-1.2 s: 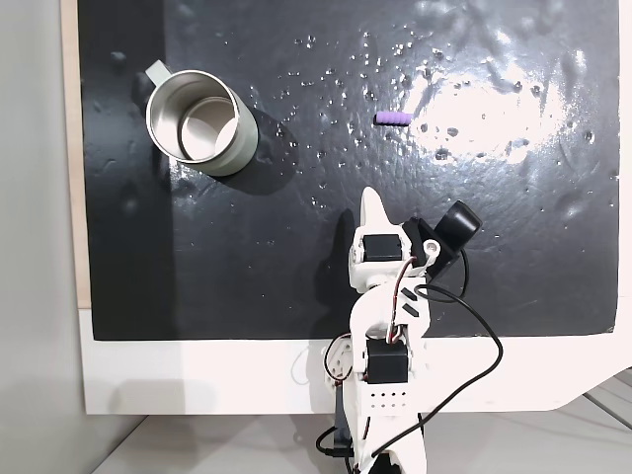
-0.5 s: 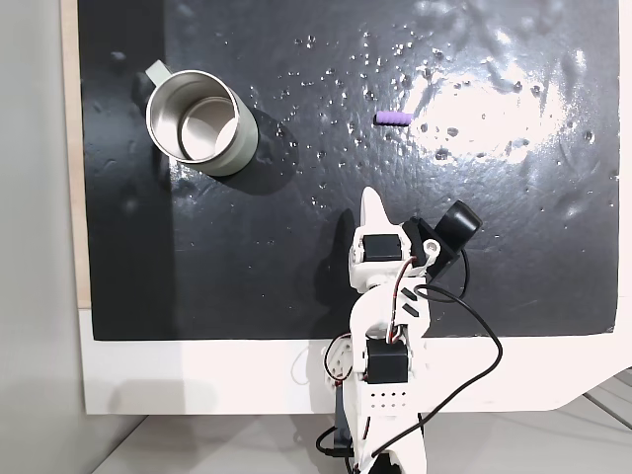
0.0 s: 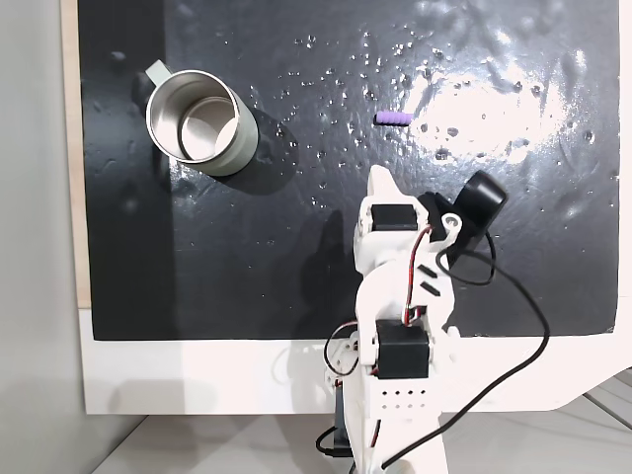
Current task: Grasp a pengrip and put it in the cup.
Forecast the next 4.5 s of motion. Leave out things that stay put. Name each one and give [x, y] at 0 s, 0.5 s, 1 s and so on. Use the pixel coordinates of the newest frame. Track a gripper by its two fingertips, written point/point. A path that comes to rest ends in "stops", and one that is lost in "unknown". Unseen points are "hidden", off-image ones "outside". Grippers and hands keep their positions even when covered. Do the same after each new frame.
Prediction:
gripper: [370, 161]/[370, 161] [372, 124]/[374, 113] [383, 125]/[390, 91] [381, 139]/[387, 109] [380, 135]/[381, 128] [385, 127]/[385, 125] [405, 83]/[405, 82] [228, 109]/[227, 108] [157, 125]/[156, 124] [155, 123]/[115, 89]

